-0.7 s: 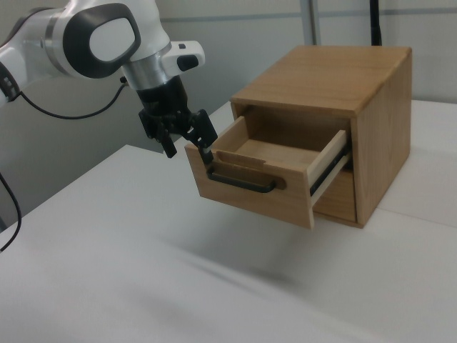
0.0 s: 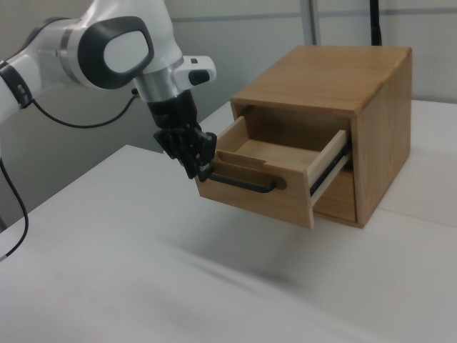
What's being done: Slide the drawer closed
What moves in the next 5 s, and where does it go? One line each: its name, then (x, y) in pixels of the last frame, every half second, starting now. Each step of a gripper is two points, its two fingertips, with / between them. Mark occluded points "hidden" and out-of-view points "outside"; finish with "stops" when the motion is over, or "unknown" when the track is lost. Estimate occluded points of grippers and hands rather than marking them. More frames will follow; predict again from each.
wooden drawer with black handle: (270, 169) (270, 169) (270, 169) (274, 164) (281, 156) (293, 141) (306, 126) (316, 114) stops
gripper: (206, 177)/(194, 174) (208, 187)/(208, 187) (219, 200)/(218, 200) (228, 191)/(228, 190) (237, 170)/(237, 170) (265, 146)/(265, 146) (291, 126)/(291, 126) (297, 120)/(297, 120) (275, 130)/(275, 130) (220, 161)/(219, 161) (203, 170)/(185, 164)

